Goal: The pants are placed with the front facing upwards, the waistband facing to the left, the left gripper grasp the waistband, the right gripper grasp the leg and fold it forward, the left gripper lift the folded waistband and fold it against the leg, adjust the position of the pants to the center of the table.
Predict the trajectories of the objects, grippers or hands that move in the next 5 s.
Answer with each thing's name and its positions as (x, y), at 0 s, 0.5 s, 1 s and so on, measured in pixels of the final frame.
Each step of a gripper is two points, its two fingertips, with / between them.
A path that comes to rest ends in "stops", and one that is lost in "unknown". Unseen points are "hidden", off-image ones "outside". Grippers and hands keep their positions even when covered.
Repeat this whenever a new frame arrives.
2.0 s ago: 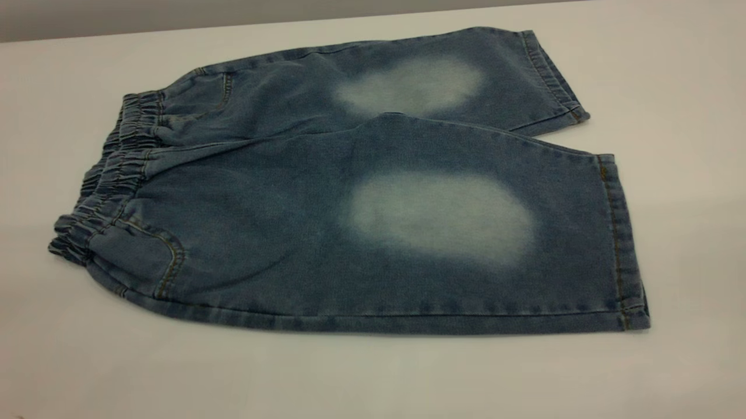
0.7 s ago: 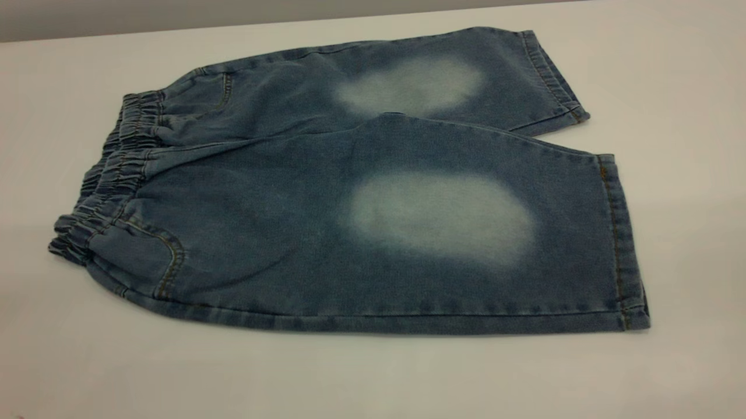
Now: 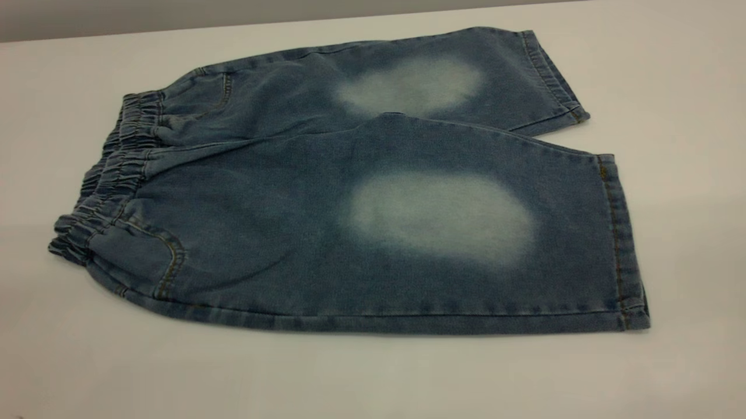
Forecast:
robot's left gripper: outside outside outside outside outside outside outside/(23, 211) outside/(41, 206) (46, 273)/(82, 230) (85, 260)/(111, 214) (89, 260)/(104, 238)

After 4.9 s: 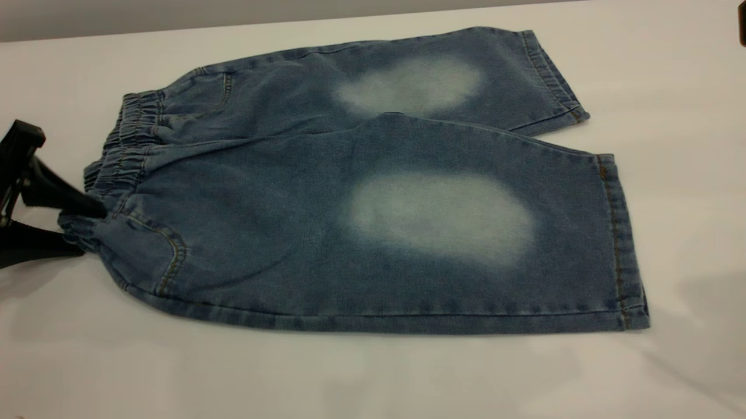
robot's left gripper: (90, 261)/(111, 227) (85, 231)/(91, 222) (77, 150)/(82, 139) (84, 145)/(88, 134) (84, 145)/(88, 134) (84, 145)/(88, 134) (84, 144)/(88, 134) (84, 144)/(88, 133) (85, 144)/(89, 133) (85, 145)/(89, 134) (70, 185)/(75, 174)
robot's right gripper: outside outside (670, 218)/(716, 244) (611, 326)/(653, 348) (608, 358)/(649, 377) (607, 335)/(646, 353) (599, 328)/(638, 347) (571, 301)/(606, 321) (572, 301)/(600, 318) (583, 322)/(591, 326) (598, 258)/(600, 259)

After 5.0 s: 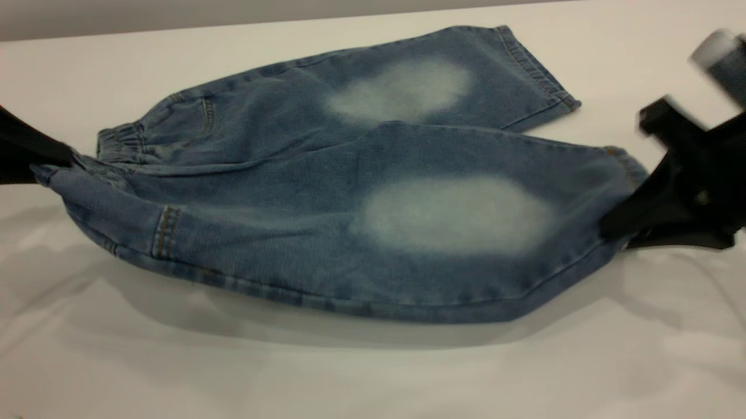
blue denim pants: (353, 183) (350, 204) (348, 183) (347, 162) (324, 142) (296, 123) (275, 112) (261, 107) (255, 107) (254, 109) (299, 100)
robot's left gripper: (69, 185)/(74, 175) (42, 249)/(49, 237) (27, 247)/(34, 234) (49, 186)/(54, 172) (55, 94)/(56, 77) (37, 82)/(37, 67) (24, 71)/(24, 55) outside outside outside outside
robot's right gripper: (604, 251)/(607, 253) (664, 211)/(667, 214) (733, 189)/(736, 191) (708, 63)/(711, 65) outside outside outside (481, 5)/(483, 7) (486, 11)/(488, 13) (487, 13)/(488, 15) (498, 5)/(500, 7)

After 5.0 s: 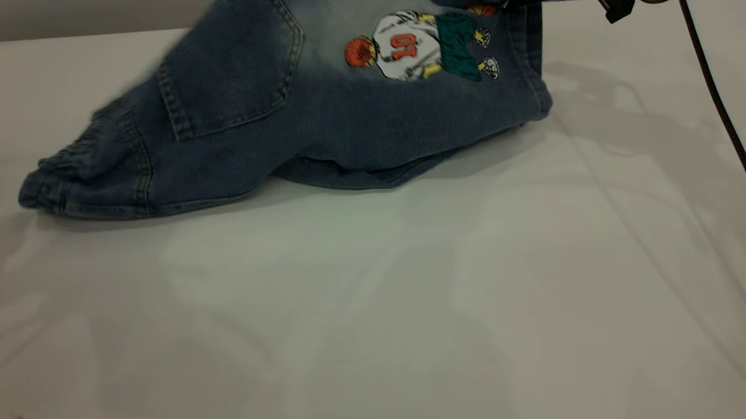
blue denim pants: (303, 99) (308, 110) (304, 114) (300, 118) stops
robot's left gripper: outside outside outside outside outside/(16, 182) (16, 185)/(29, 138) outside/(9, 195) outside/(15, 195) outside/(20, 169) (24, 239)/(47, 182) (34, 231)/(53, 175)
robot's right gripper: (498, 5)/(500, 7) (490, 6)/(497, 13) outside/(485, 2) outside stops

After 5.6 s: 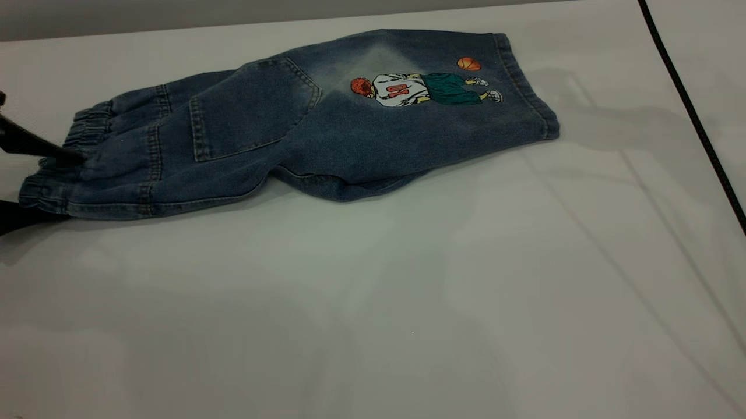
blue denim pants: (297, 121) (289, 124) (303, 126) (293, 136) (283, 146) (275, 154) (272, 154) (275, 156) (278, 156) (291, 157) (311, 159)
robot's left gripper: (75, 220)/(89, 170) (71, 212)/(76, 201) (76, 177)/(80, 165) (22, 132)/(28, 119) (46, 45)/(52, 31) outside outside outside outside outside (252, 14)/(264, 4)
robot's right gripper: outside outside (292, 48)/(336, 68) (270, 114)/(310, 136) (184, 177)/(231, 193) (159, 198)/(209, 214) (256, 164)/(298, 174) (249, 200)/(294, 201) (279, 95)/(322, 104) outside outside

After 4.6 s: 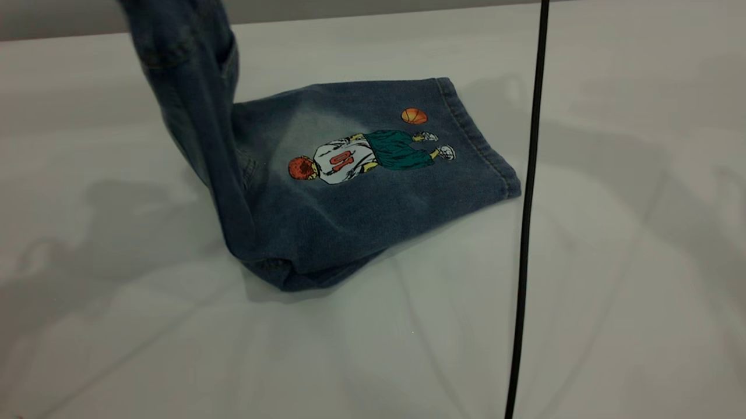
blue denim pants: (294, 157) (316, 160) (340, 166) (346, 171) stops
robot's left gripper: outside (274, 39)/(287, 30) (385, 62)/(398, 55) (412, 101)/(424, 96) (430, 87)/(464, 72) (443, 19)/(489, 3) (357, 8)/outside outside outside outside outside
robot's right gripper: outside outside outside outside outside outside outside outside (296, 88)/(334, 66) (317, 147)/(350, 116) (343, 182)/(376, 153)

